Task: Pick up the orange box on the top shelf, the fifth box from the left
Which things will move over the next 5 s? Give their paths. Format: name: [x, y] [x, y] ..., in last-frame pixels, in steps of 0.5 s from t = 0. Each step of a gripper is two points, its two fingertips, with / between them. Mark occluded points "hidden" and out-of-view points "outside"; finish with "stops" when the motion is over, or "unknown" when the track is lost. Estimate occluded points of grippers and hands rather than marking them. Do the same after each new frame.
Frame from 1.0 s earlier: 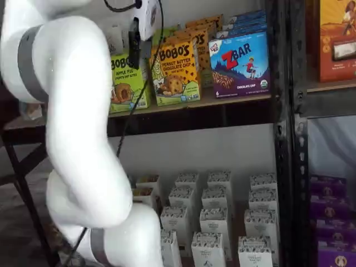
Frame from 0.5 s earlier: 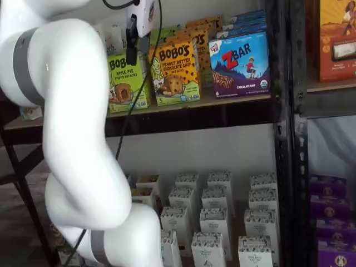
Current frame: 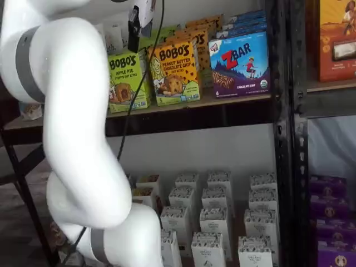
gripper: [134, 49]/[146, 35] [143, 46]/[154, 32] [150, 48]/[160, 33] [158, 54]/[167, 39] [164, 60]/[172, 46] [161, 62]/[169, 50] [161, 64]/[169, 53] [161, 66]/[168, 56] [161, 65]/[167, 57] stops

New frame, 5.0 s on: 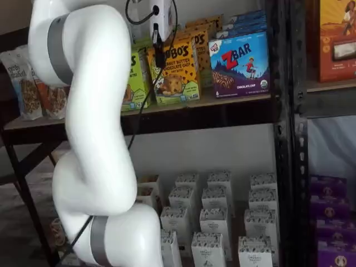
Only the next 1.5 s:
orange Bobo's peanut butter chocolate chip box: [174, 72] [170, 70] [167, 68] [161, 74]
gripper: [162, 64]/[165, 58] [160, 60]/[163, 55] [154, 58]/[158, 54] [146, 64]/[151, 59]

